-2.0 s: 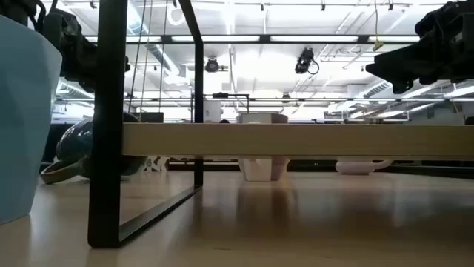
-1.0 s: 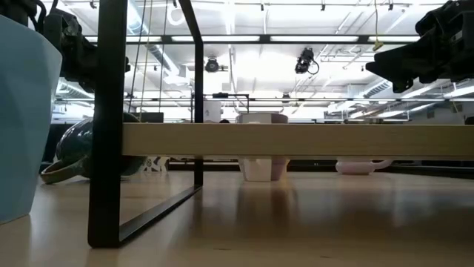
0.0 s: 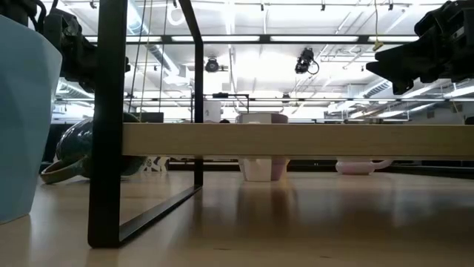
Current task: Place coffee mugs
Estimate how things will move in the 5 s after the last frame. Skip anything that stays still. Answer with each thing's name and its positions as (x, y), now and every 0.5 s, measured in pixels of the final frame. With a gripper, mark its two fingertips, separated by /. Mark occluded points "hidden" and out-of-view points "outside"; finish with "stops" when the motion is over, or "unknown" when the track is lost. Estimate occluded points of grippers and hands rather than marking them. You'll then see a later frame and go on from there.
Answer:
blue and white patterned mug: (153, 150) (153, 150) (153, 150) (153, 150) (153, 150) (153, 150) (153, 150) (153, 150) (155, 149) (169, 141) (209, 82)
robot's left gripper: (131, 69)/(129, 63) (131, 74)/(131, 65) (127, 55)/(127, 36) (138, 62)/(147, 48) (138, 88)/(152, 81) (134, 123)/(150, 118) (134, 141)/(150, 138) (137, 146)/(149, 144) (145, 143)/(150, 142) (154, 139)/(156, 138) (200, 86)/(201, 85)

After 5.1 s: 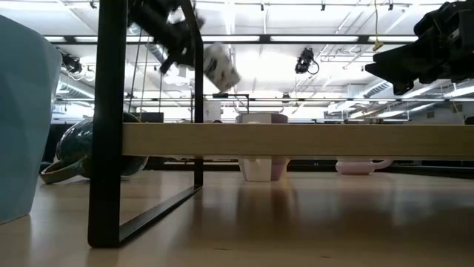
blue and white patterned mug: (218, 67) hidden hidden hidden (292, 57) (285, 78) (289, 82) stops
robot's left gripper: (209, 69)/(210, 68) outside outside (307, 8)/(308, 5) (288, 72)/(289, 70) (286, 74)/(287, 73) (291, 84)/(291, 82) (293, 83)/(297, 77) (297, 67)/(302, 55) outside (186, 14)/(184, 2)

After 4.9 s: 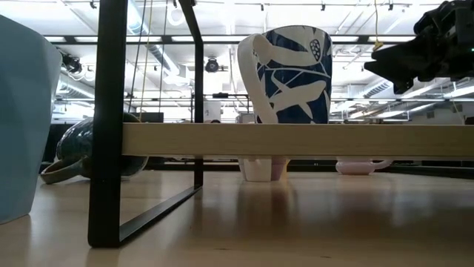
robot's left gripper: (195, 6)/outside (161, 52)/(158, 42) (158, 78)/(156, 69) stops
robot's right gripper: (372, 51)/(366, 60) (375, 14)/(368, 29) outside outside outside outside/(267, 14) outside/(267, 19) (268, 24)/(264, 45) (277, 43)/(273, 61) (285, 49)/(280, 67) (290, 54)/(285, 71)

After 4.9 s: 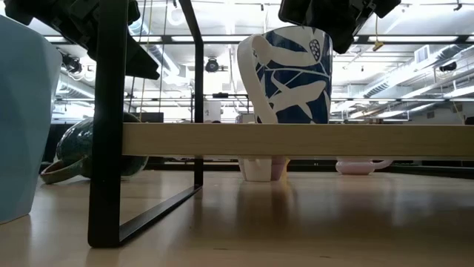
blue and white patterned mug: (289, 82) (287, 82) (301, 81) (306, 77) (326, 67) (369, 48) (411, 30) (444, 45) (470, 85) (473, 89) (473, 90)
robot's right gripper: (291, 54)/(285, 72) (291, 55)/(286, 72) (290, 60)/(287, 69) (289, 65)/(288, 66) (287, 44)/(286, 46) (312, 15)/(312, 16) outside (424, 27)/(423, 28) (458, 67)/(458, 67) (467, 72)/(466, 72) (471, 69)/(469, 71)

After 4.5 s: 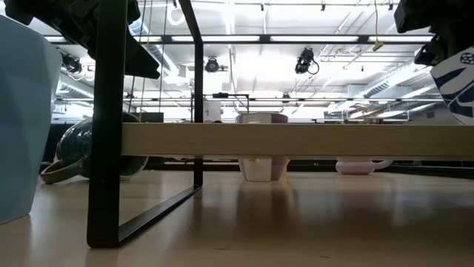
robot's right gripper: (467, 72)/(466, 72) (471, 69)/(469, 71) (471, 68)/(468, 71) outside/(467, 73) outside/(469, 75) outside/(466, 73) outside/(464, 68) outside/(415, 15) (343, 2)/(338, 9) (331, 61)/(329, 60) (336, 101)/(333, 99)

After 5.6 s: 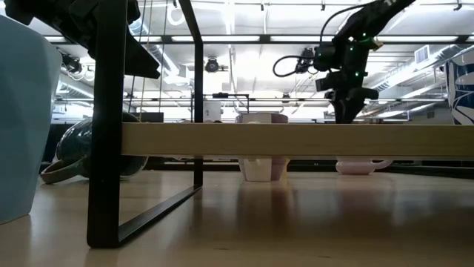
pink ribbed mug: (359, 151) (359, 151) (359, 151) (368, 151) (369, 151) (369, 150) (357, 149) (350, 139) (359, 101) (371, 73) (389, 59)
robot's right gripper: (346, 125)/(341, 124) (346, 131)/(341, 130) (345, 131)/(341, 130) (351, 135)/(345, 135) (350, 136)/(346, 136) (357, 136)/(356, 136) (356, 136)/(357, 136) (353, 126)/(354, 127) (367, 92)/(368, 92) (383, 69)/(384, 70) (409, 52)/(410, 53)

